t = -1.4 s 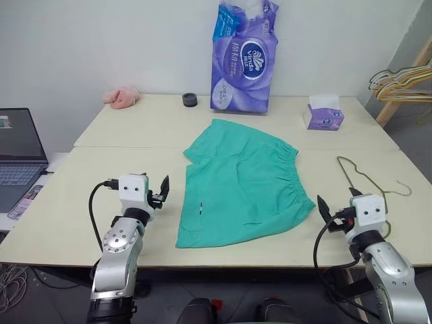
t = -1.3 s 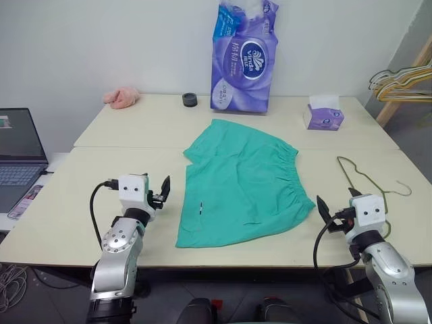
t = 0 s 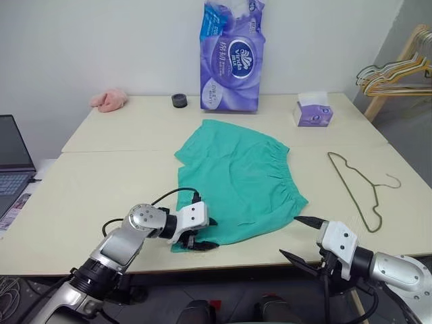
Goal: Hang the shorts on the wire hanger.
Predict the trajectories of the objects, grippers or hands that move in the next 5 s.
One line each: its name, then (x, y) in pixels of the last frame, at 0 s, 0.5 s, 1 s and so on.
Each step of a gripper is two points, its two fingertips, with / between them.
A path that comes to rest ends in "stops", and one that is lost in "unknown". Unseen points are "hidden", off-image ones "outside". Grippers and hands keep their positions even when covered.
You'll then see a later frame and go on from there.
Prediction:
green shorts: (234, 185) (232, 181) (230, 180) (226, 189) (222, 210) (228, 216) (232, 222) (230, 224) (224, 226) stops
olive green wire hanger: (365, 188) (362, 186) (362, 186) (362, 186) (362, 186) (359, 184) (361, 185) (362, 186) (351, 181) (344, 183) (335, 188)
left gripper: (218, 224)/(219, 246) (214, 221)/(217, 223) (210, 221)/(213, 224) (203, 239)/(205, 242) (194, 273)/(197, 277) (201, 277)/(202, 287) (219, 246)/(215, 284) (242, 189)/(249, 221) (252, 191)/(256, 226) (254, 192)/(259, 226) (250, 187)/(259, 219)
right gripper: (294, 217)/(279, 250) (304, 189)/(295, 218) (291, 192)/(289, 207) (287, 207)/(288, 210) (294, 237)/(294, 240) (302, 248)/(304, 256) (317, 231)/(318, 253) (371, 184)/(345, 196) (366, 212)/(356, 214) (358, 209)/(355, 212) (360, 213)/(358, 215)

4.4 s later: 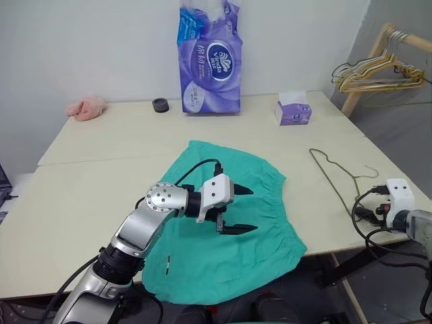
olive green wire hanger: (346, 182) (337, 187) (342, 166) (309, 152) (271, 160) (248, 163) (243, 166) (245, 176) (254, 195) (259, 198) (261, 200)
left gripper: (254, 193)/(259, 227) (251, 188)/(259, 220) (231, 162)/(243, 187) (215, 150)/(228, 173) (211, 164)/(220, 187) (212, 182)/(217, 203) (215, 193)/(218, 202) (216, 200)/(218, 205) (217, 207)/(219, 211) (221, 207)/(223, 211) (223, 208)/(225, 212)
right gripper: (358, 209)/(354, 211) (359, 212)/(357, 215) (368, 198)/(365, 201) (348, 178)/(346, 181) (318, 162)/(316, 165) (300, 153)/(298, 157) (294, 156)/(293, 162) (297, 165)/(293, 179) (309, 180)/(302, 210) (301, 199)/(296, 217) (295, 217)/(294, 221)

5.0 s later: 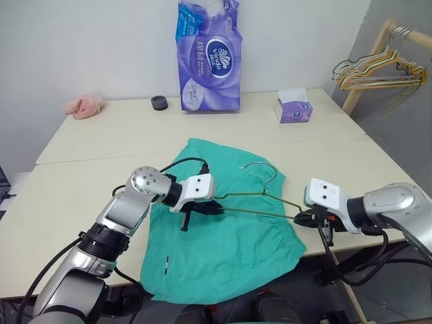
olive green wire hanger: (261, 200) (285, 195) (323, 203) (350, 226) (345, 232) (354, 234) (337, 242) (359, 232) (351, 231) (340, 225) (323, 238)
left gripper: (223, 208)/(225, 212) (206, 177)/(212, 187) (198, 172)/(204, 186) (207, 187)/(212, 203) (211, 191)/(215, 207) (216, 192)/(219, 208) (226, 186)/(230, 202) (222, 172)/(227, 188) (221, 171)/(227, 187) (220, 170)/(226, 185) (219, 167)/(225, 182)
right gripper: (295, 217)/(294, 221) (313, 224)/(311, 228) (343, 242)/(341, 245) (363, 270)/(361, 274) (356, 282)/(354, 285) (360, 284)/(358, 287) (349, 292)/(347, 294) (361, 277)/(359, 279) (356, 278)/(354, 281) (351, 274)/(349, 277) (344, 288)/(342, 291)

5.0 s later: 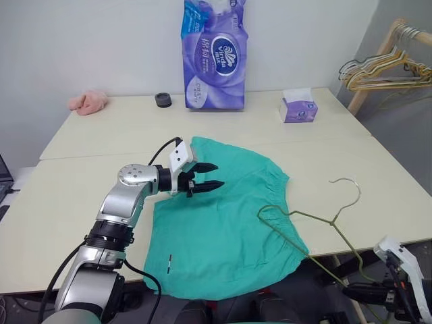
olive green wire hanger: (323, 238) (351, 205) (340, 220) (340, 212) (322, 213) (341, 212) (344, 216) (333, 216) (314, 201) (298, 179) (260, 176)
left gripper: (219, 167)/(225, 182) (221, 169)/(227, 184) (219, 174)/(224, 190) (218, 173)/(222, 189) (217, 173)/(222, 188) (219, 175)/(223, 192) (222, 178)/(226, 194) (224, 178)/(228, 195) (222, 174)/(226, 190) (216, 159)/(221, 177) (210, 130)/(217, 157)
right gripper: (344, 288)/(342, 291) (351, 245)/(349, 248) (342, 263)/(340, 266) (345, 255)/(343, 258) (331, 256)/(329, 259) (345, 255)/(343, 258) (344, 259)/(342, 262) (335, 259)/(332, 262) (317, 242)/(315, 246) (303, 216)/(301, 219) (284, 209)/(282, 212)

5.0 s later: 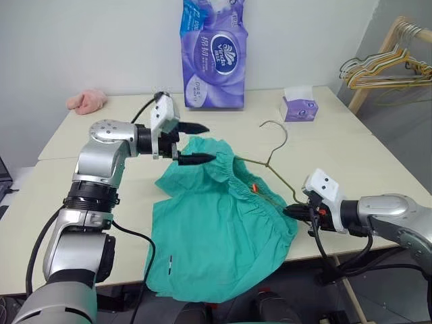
green shorts: (218, 222) (215, 226) (213, 228) (213, 228) (214, 228) (213, 228) (214, 230) (233, 230) (233, 228) (239, 226) (246, 220)
olive green wire hanger: (260, 176) (247, 187) (239, 192) (239, 192) (240, 189) (239, 187) (238, 186) (233, 193) (228, 195) (231, 194) (240, 190)
left gripper: (210, 130)/(217, 157) (216, 164)/(212, 191) (218, 184)/(214, 203) (212, 198)/(216, 201) (212, 197)/(215, 200) (211, 196)/(214, 199) (210, 194)/(213, 198) (204, 204)/(207, 207) (203, 205)/(205, 209) (204, 203)/(206, 206) (212, 198)/(214, 201)
right gripper: (284, 209)/(282, 212) (279, 210)/(277, 214) (277, 210)/(275, 215) (287, 205)/(284, 213) (313, 206)/(307, 225) (288, 235)/(277, 244) (275, 238)/(274, 241) (302, 219)/(300, 221) (300, 223)/(298, 226) (304, 210)/(302, 213) (298, 193)/(296, 200)

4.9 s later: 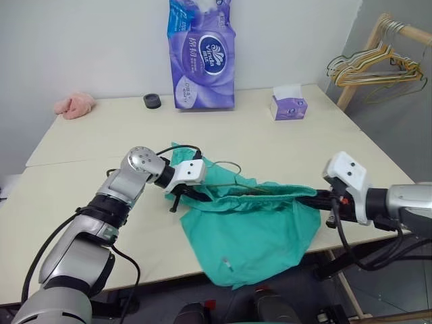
green shorts: (244, 221) (252, 218) (255, 217) (254, 217) (255, 216) (255, 214) stops
olive green wire hanger: (238, 190) (246, 191) (251, 191) (252, 192) (251, 193) (251, 192) (251, 192) (252, 192) stops
left gripper: (210, 198)/(213, 201) (219, 199)/(221, 203) (223, 200)/(225, 204) (224, 201)/(226, 204) (223, 201)/(225, 204) (222, 201)/(224, 204) (221, 201)/(223, 204) (222, 200)/(224, 203) stops
right gripper: (297, 195)/(295, 198) (301, 184)/(298, 204) (314, 185)/(308, 210) (310, 187)/(302, 210) (310, 192)/(302, 213) (300, 190)/(295, 203) (291, 187)/(288, 194) (287, 178)/(284, 199) (300, 181)/(294, 209) (298, 190)/(295, 207) (292, 198)/(290, 203)

